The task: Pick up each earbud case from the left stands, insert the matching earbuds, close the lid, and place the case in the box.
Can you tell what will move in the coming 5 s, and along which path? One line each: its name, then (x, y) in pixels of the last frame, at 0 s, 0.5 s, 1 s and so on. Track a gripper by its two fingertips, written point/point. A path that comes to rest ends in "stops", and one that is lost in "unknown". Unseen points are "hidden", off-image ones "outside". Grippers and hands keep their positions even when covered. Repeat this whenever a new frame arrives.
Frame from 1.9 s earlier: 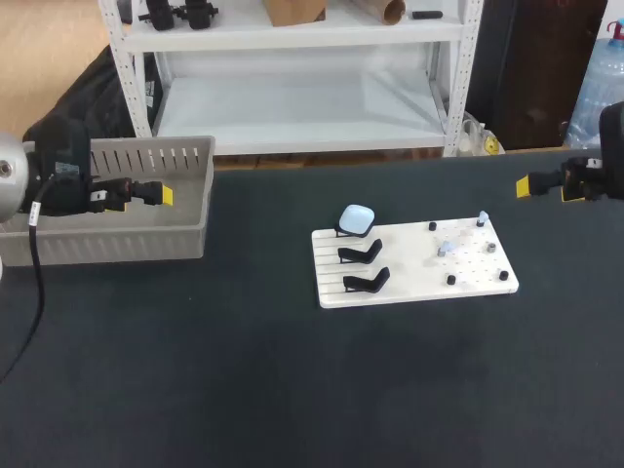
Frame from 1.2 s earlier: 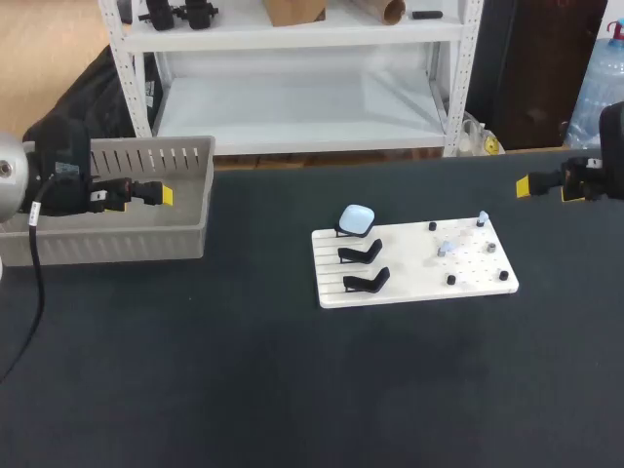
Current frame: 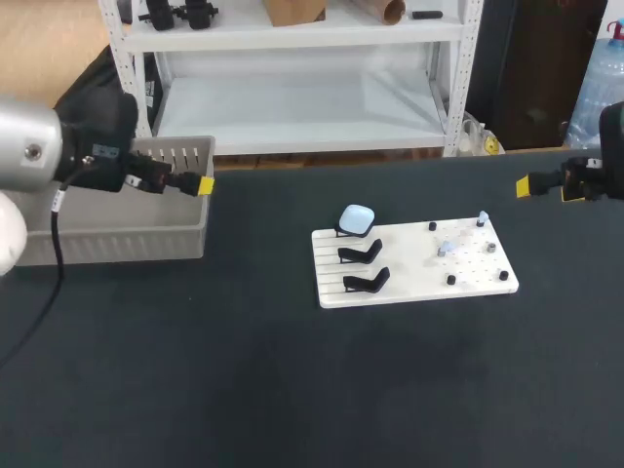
robot's left gripper: (170, 173)/(208, 186) (213, 161)/(232, 194) (267, 169)/(275, 205) (299, 191)/(302, 227) (314, 208)/(315, 225) (330, 210)/(331, 227) (338, 212)/(339, 227) (345, 213)/(346, 230) (348, 214)/(350, 230) stops

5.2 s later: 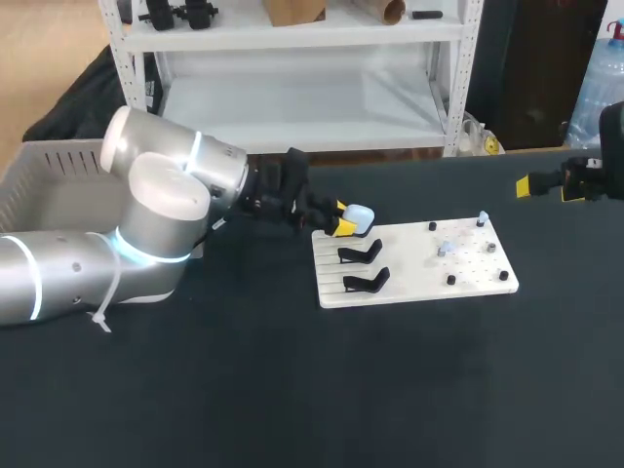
light blue earbud case: (356, 219) (354, 212) (362, 202) (363, 210) (363, 211) (370, 214) (374, 219) (376, 223) stops
robot's left gripper: (353, 218)/(354, 228) (351, 212)/(352, 220) (360, 200)/(359, 211) (361, 208)/(360, 220) (360, 209)/(360, 220) (369, 215)/(370, 226) (373, 218)/(374, 229) (373, 222)/(374, 234) stops
robot's right gripper: (521, 191)/(564, 195) (521, 191)/(564, 195) (521, 191)/(564, 195) (521, 191)/(564, 195) (521, 191)/(564, 195) (508, 196)/(549, 198) (468, 225)/(507, 218) (424, 232)/(465, 226) (409, 245)/(450, 237) (391, 247)/(434, 239) (387, 240)/(430, 234)

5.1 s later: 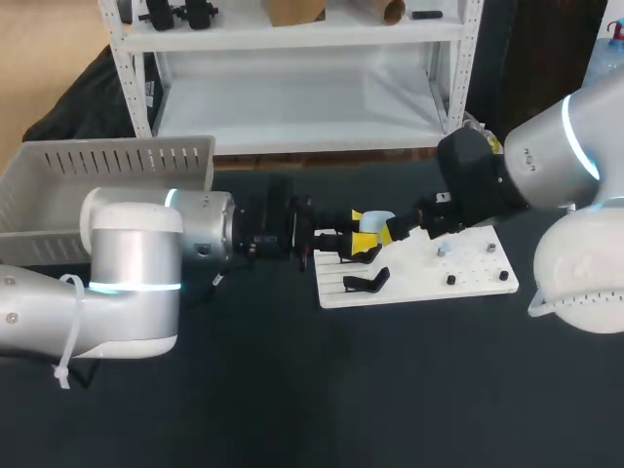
robot's right gripper: (386, 240)/(429, 234) (383, 238)/(426, 233) (383, 233)/(426, 230) (383, 218)/(426, 214) (382, 233)/(426, 230) (384, 233)/(428, 230) (385, 222)/(429, 219) (409, 192)/(452, 179) (478, 197)/(525, 176) (475, 213)/(522, 191) (474, 220)/(510, 204)

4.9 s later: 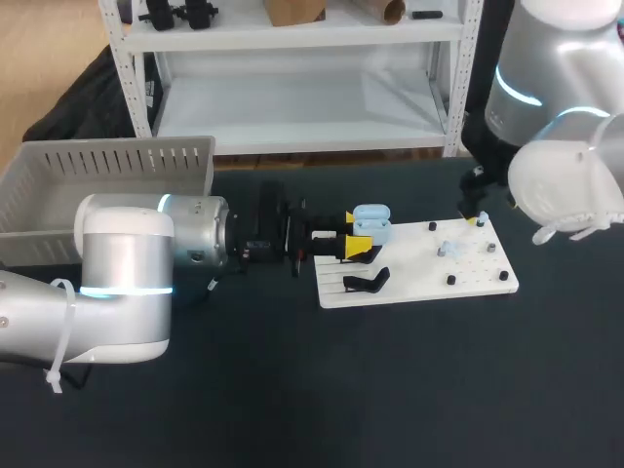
light blue earbud: (483, 217) (483, 217) (483, 217) hidden hidden hidden (487, 215) (481, 206) (442, 207) (435, 209) (413, 204)
robot's right gripper: (472, 221)/(511, 203) (480, 219)/(503, 209) (480, 220)/(500, 210) (481, 223)/(498, 214) (481, 224)/(496, 216) (484, 223)/(491, 220) (483, 217)/(491, 214) (477, 210)/(486, 206) (438, 213)/(450, 211) (436, 218)/(448, 216) (406, 206)/(418, 209)

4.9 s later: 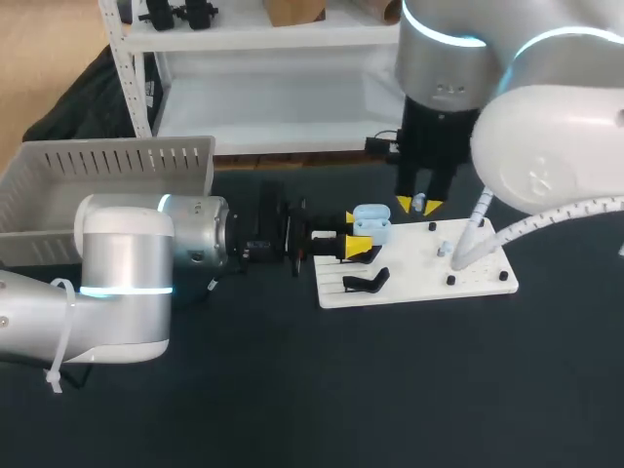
light blue earbud: (418, 204) (394, 203) (383, 200) (377, 205) (374, 208) (371, 212) (371, 216) (371, 221) stops
robot's right gripper: (415, 208)/(427, 209) (391, 207)/(403, 209) (385, 200)/(396, 204) (377, 208)/(387, 213) (374, 212)/(384, 216) (372, 215)/(383, 220) (374, 219)/(384, 223) (375, 221)/(385, 225) (367, 218)/(389, 226) (391, 193)/(415, 203) (447, 206)/(474, 214)

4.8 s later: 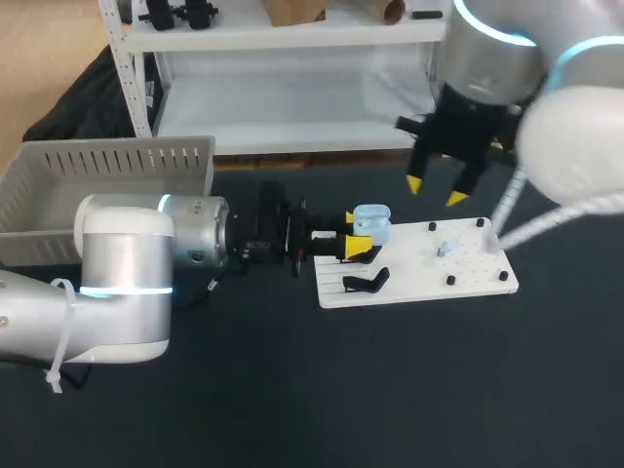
light blue earbud: (446, 248) (446, 248) (446, 248) (446, 248) (446, 248) (446, 248) (446, 248) (447, 247) (453, 233) (458, 201) (448, 185)
robot's right gripper: (422, 190)/(451, 200) (451, 221)/(476, 228) (442, 239)/(466, 245) (442, 244)/(465, 249) (441, 247)/(460, 253) (442, 246)/(458, 251) (444, 248)/(457, 253) (445, 249)/(454, 252) (449, 234)/(458, 237) (459, 201)/(470, 204) (434, 177)/(446, 179)

